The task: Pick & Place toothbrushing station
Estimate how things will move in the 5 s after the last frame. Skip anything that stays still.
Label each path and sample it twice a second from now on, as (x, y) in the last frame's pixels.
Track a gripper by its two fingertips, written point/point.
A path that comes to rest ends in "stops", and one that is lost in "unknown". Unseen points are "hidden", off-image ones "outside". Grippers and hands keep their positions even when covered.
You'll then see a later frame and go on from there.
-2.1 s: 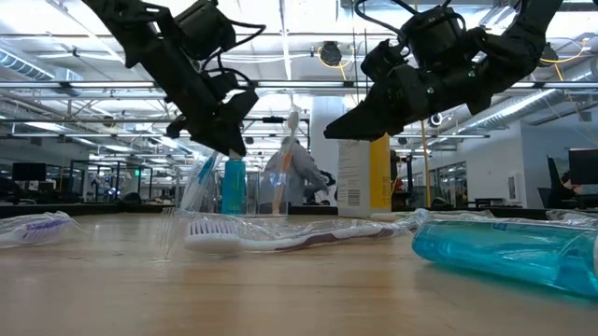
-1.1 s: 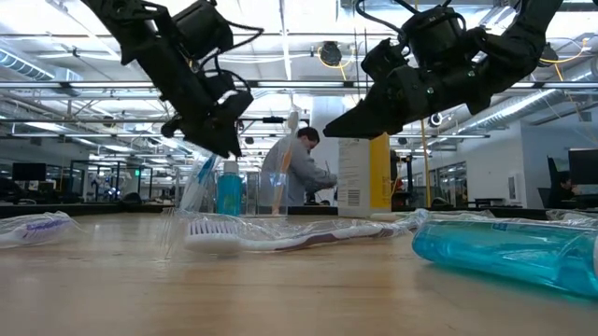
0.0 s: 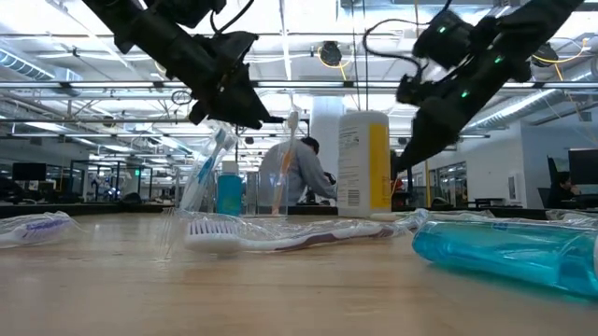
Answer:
wrapped green toothbrush: (435, 217) (435, 217) (435, 217) (436, 217) (417, 206) (384, 164) (339, 136) (296, 143) (284, 142) (275, 141) (271, 124)
robot's left gripper: (262, 126)/(269, 118) (261, 129)/(268, 121) (264, 125)/(271, 117) (270, 115)/(278, 107) (273, 111)/(281, 103) (274, 111)/(281, 103) (282, 92)/(288, 84) (285, 123)/(294, 109) (287, 162)/(297, 150) (291, 157)/(292, 156) (288, 139)/(289, 138)
robot's right gripper: (397, 168)/(398, 169) (439, 186)/(442, 186) (446, 206)/(449, 208) (457, 222)/(460, 225) (446, 214)/(446, 214) (402, 153)/(402, 153) (375, 109)/(375, 109) (320, 121)/(320, 121) (314, 112)/(314, 112) (313, 110)/(313, 108) (317, 66)/(318, 63)

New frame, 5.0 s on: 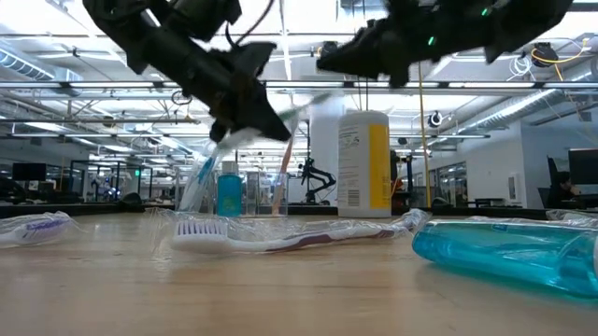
wrapped green toothbrush: (271, 124) (267, 41) (267, 33) (267, 28) (265, 35) (264, 42) (269, 67) (282, 101) (295, 132) (297, 131) (297, 143)
robot's left gripper: (288, 139)/(289, 138) (287, 53)/(287, 52) (295, 32)/(295, 31) (295, 41)/(295, 39) (292, 49)/(292, 48) (291, 54)/(292, 49) (280, 81)/(284, 72) (266, 101)/(273, 94) (266, 103)/(274, 97) stops
robot's right gripper: (317, 66)/(318, 63) (325, 51)/(326, 55) (299, 8)/(298, 17) outside/(286, 2) outside outside/(286, 2) (283, 27)/(282, 28) (289, 75)/(289, 76) (301, 100)/(301, 100) (303, 100)/(304, 101) (302, 107)/(303, 107)

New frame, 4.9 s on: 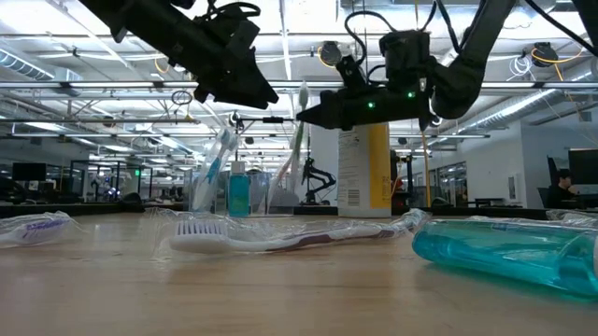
wrapped green toothbrush: (298, 144) (294, 138) (294, 147) (291, 161) stops
wrapped purple toothbrush: (23, 231) (23, 231) (23, 231) (23, 231) (23, 231) (23, 231) (23, 231) (41, 217) (64, 199) (86, 181) (132, 166)
robot's left gripper: (268, 105)/(277, 100) (268, 106)/(277, 100) (269, 106)/(278, 100) (269, 106)/(278, 99) (272, 107)/(280, 99) (260, 98)/(259, 76) (45, 158)/(42, 129) outside outside (156, 172)/(156, 172) (217, 65)/(217, 65)
robot's right gripper: (302, 116)/(302, 116) (300, 107)/(301, 107) (300, 118)/(302, 118) (300, 127)/(305, 128) (301, 103)/(308, 105) (310, 65)/(314, 68) stops

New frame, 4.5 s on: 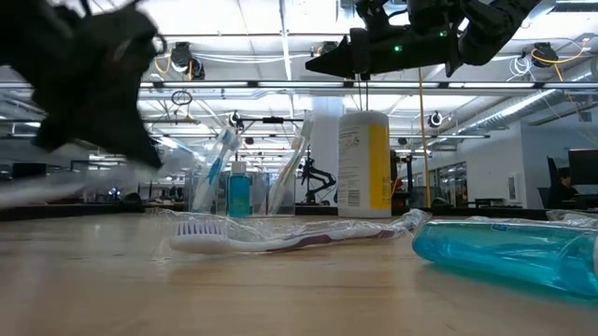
wrapped purple toothbrush: (86, 181) (132, 166) (178, 151) (207, 154) (215, 166) stops
robot's left gripper: (156, 172)/(156, 172) (217, 65)/(217, 65) (237, 80)/(237, 80) (220, 122)/(220, 122) (224, 143)/(225, 143) (219, 144)/(224, 146) (211, 103)/(225, 102) (251, 50)/(257, 41) (261, 30)/(266, 20) (283, 21)/(286, 12) (279, 43)/(283, 34)
robot's right gripper: (309, 66)/(313, 67) (309, 62)/(313, 64) (309, 63)/(313, 65) (309, 61)/(313, 63) (309, 64)/(313, 65) (310, 84)/(313, 84) (333, 129)/(330, 128) (347, 46)/(340, 58) outside outside/(419, 15) (585, 197)/(571, 219)

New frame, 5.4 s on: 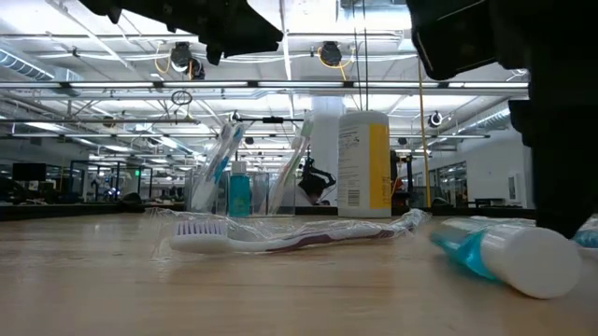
small blue mouthwash bottle: (506, 256) (491, 254) (490, 254) (491, 253) (495, 252) (483, 250) (307, 77) (270, 49) (263, 73) (262, 60) (262, 58)
robot's left gripper: (278, 46)/(282, 37) (278, 46)/(282, 37) (275, 56)/(279, 46) (274, 36)/(275, 23) (274, 33)/(274, 19) (270, 21)/(269, 4) outside outside (231, 51)/(233, 47) (254, 99)/(259, 93) (267, 86)/(272, 75)
robot's right gripper: (499, 180)/(512, 207) (591, 139)/(520, 177) (514, 164)/(432, 154) (493, 181)/(417, 171) (498, 253)/(426, 232) (462, 254)/(416, 239) (280, 62)/(271, 56) (264, 20)/(266, 23) (259, 52)/(261, 57) (262, 16)/(260, 25) (260, 23)/(257, 31)

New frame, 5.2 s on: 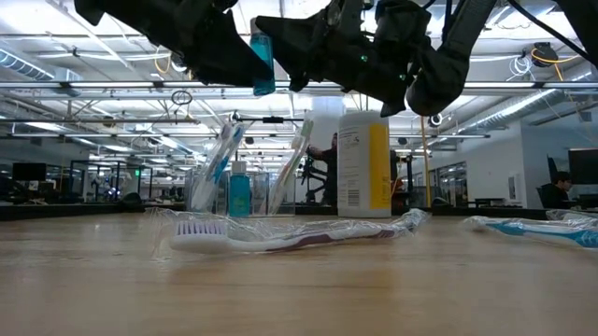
small blue mouthwash bottle: (262, 58) (263, 56) (263, 55) (264, 53) (258, 69) (252, 85) (255, 93) (264, 96) (270, 95) stops
robot's left gripper: (268, 84)/(271, 75) (270, 80)/(271, 74) (271, 78)/(270, 72) (270, 79)/(270, 72) (259, 96)/(259, 91) (251, 117)/(253, 112) (258, 135)/(259, 131) (269, 123)/(271, 119) (271, 120)/(274, 116) stops
robot's right gripper: (260, 23)/(257, 31) (263, 16)/(259, 24) (263, 15)/(259, 25) (263, 17)/(257, 28) (268, 32)/(259, 49) (275, 56)/(271, 66) (270, 69)/(270, 76) (268, 62)/(269, 70) (268, 61)/(268, 69) stops

